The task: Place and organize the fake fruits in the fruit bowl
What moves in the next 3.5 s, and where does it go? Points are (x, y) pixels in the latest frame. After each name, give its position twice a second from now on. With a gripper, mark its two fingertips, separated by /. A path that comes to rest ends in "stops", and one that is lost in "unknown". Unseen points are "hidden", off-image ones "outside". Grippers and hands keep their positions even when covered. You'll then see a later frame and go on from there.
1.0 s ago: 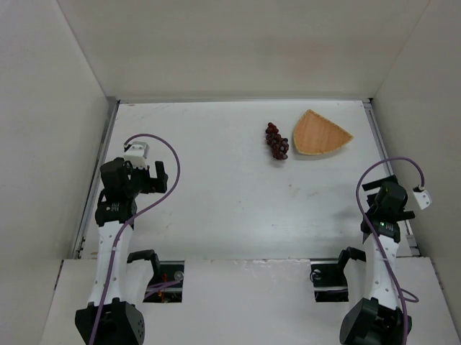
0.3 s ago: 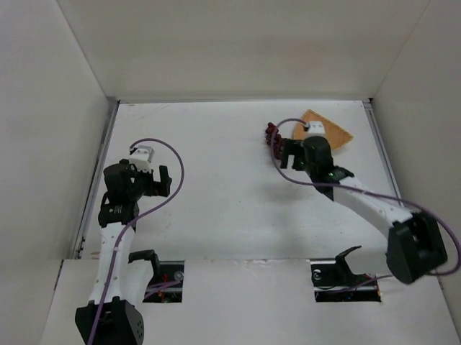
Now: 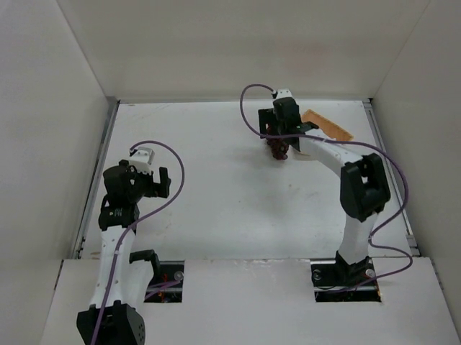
dark red grape bunch: (277, 142) (279, 145) (310, 124) (315, 131) stops
left gripper: (123, 162)/(163, 168) (120, 162)/(160, 167) (118, 162)/(159, 167) (117, 162)/(157, 167) (114, 162)/(155, 164) stops
right gripper: (263, 137)/(297, 136) (272, 152)/(289, 149) (307, 127)/(323, 129) (309, 125)/(337, 137) (352, 161)/(381, 187) (367, 170)/(395, 202) stops

